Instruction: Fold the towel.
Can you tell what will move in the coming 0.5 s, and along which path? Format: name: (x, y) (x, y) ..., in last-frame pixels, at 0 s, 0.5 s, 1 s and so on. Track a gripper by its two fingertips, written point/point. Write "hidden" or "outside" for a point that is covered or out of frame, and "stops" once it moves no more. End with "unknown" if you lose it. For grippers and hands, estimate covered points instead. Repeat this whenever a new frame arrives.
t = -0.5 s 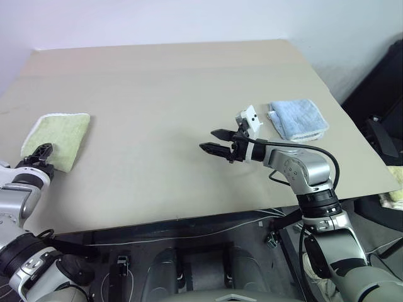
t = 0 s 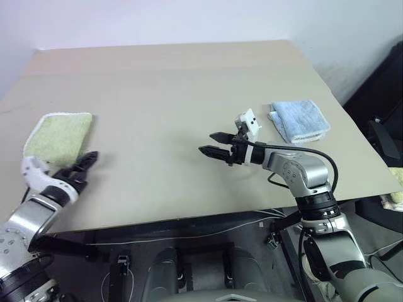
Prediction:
left gripper: (91, 154)/(98, 152) (145, 142)/(158, 161)
right gripper: (209, 135)/(198, 148) (219, 131)/(208, 146)

